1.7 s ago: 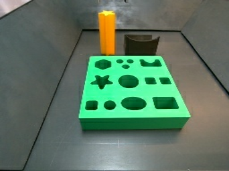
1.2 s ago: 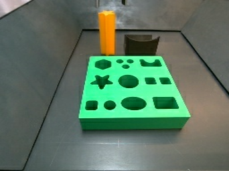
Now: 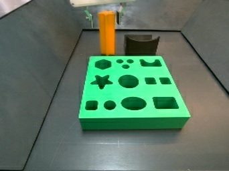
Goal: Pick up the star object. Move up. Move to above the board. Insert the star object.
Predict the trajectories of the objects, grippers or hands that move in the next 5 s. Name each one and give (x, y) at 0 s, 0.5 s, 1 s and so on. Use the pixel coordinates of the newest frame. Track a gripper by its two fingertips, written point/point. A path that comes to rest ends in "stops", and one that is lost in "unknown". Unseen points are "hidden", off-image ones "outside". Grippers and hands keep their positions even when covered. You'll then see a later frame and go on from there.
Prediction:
orange star peg: (107, 33) (107, 33) (107, 33) (106, 33) (107, 33) (107, 32) (107, 21) (118, 9) (114, 4) (111, 1) (110, 1)
gripper: (118, 25)/(95, 28) (118, 25)/(95, 28) (118, 25)/(95, 28) (111, 26)/(101, 27) (113, 26)/(103, 28) (112, 27)/(102, 29) (113, 12)/(102, 13) outside outside outside outside

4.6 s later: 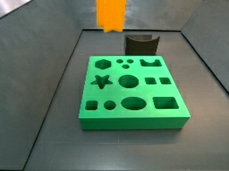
orange star peg: (111, 1) (110, 1) (108, 2) (108, 3) (108, 15) (107, 30) (112, 37) (103, 45) (101, 50) stops
gripper: outside outside outside outside outside (115, 17)/(98, 14) (118, 28)/(103, 24) (107, 40)/(94, 35) (108, 45)/(95, 39) (107, 45)/(94, 39) (105, 45)/(93, 40)

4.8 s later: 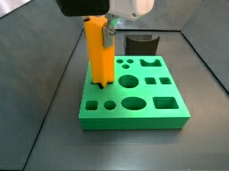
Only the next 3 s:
orange star peg: (101, 51) (99, 51) (97, 52) (96, 52) (99, 52) (98, 55) (98, 62)
gripper: (107, 45)/(94, 39) (102, 45)/(90, 40) (101, 47)/(90, 41) (102, 46)/(91, 40) (104, 46)/(93, 41) (104, 47)/(93, 41) (103, 57)/(93, 50)

